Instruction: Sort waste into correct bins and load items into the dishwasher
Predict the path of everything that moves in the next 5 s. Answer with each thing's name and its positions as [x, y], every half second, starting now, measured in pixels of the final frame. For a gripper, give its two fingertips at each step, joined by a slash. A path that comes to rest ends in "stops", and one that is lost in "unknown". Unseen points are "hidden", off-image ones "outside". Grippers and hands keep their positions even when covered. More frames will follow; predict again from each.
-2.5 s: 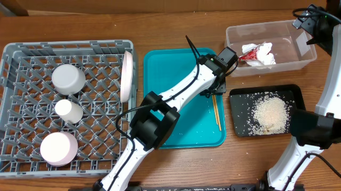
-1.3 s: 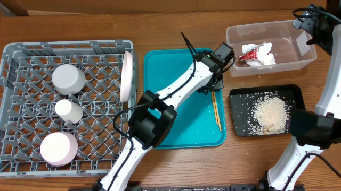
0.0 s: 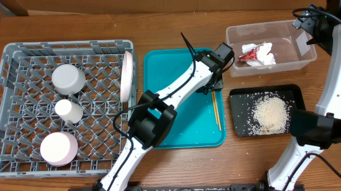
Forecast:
wooden chopstick: [213, 95] [213, 95] [213, 95] [210, 96] [205, 92] [197, 85] [168, 67] [123, 58] [95, 75] [98, 79] [104, 82]
robot's left gripper: [203, 88]/[213, 87] [204, 88]/[213, 87] [203, 89]/[212, 88] [202, 90]/[211, 89] [199, 97]/[200, 97] [193, 85]/[193, 85] [175, 55]/[175, 55] [100, 41]/[100, 41] [88, 69]/[88, 69] [98, 70]/[98, 70] [105, 74]/[105, 74]

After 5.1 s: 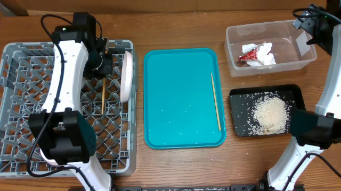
wooden chopstick: [104, 83] [108, 93] stops
wooden chopstick: [216, 102] [216, 102] [216, 102] [216, 102] [216, 102] [216, 102] [216, 102] [209, 104] [196, 93] [160, 58] [113, 49]
robot's left gripper: [104, 75]/[105, 75] [97, 77]/[112, 76] [115, 60]/[126, 58] [180, 60]/[205, 67] [198, 82]/[225, 84] [206, 95]/[218, 94] [207, 93]/[215, 93] [210, 95]/[211, 94] [190, 87]/[190, 87] [166, 39]/[166, 39] [100, 40]/[100, 40]

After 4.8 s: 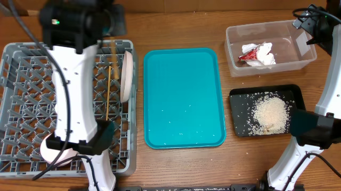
wooden chopstick: [112, 40] [114, 61] [116, 82] [117, 91] stops
robot's left gripper: [107, 24]/[108, 24] [104, 57]/[104, 57] [101, 63]/[107, 63] [95, 74]/[113, 75] [85, 78]/[117, 74] [86, 138]/[119, 130] [87, 143]/[119, 133] [103, 104]/[133, 106] [110, 106]/[137, 112] [108, 104]/[137, 112] [106, 110]/[134, 117]

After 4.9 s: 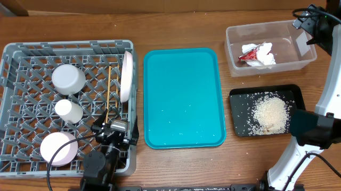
robot's right gripper: [302, 28]/[329, 48] [302, 29]/[329, 48] [302, 28]/[329, 48] [302, 28]/[329, 48] [303, 28]/[330, 48] outside outside outside [322, 75]/outside [280, 96]/[301, 104] [270, 100]/[289, 104]

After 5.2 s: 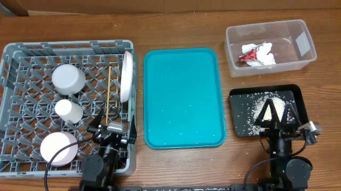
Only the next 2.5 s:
robot's right gripper: [269, 100]/[287, 104] [269, 101]/[287, 110] [251, 106]/[277, 108] [248, 107]/[275, 107] stops

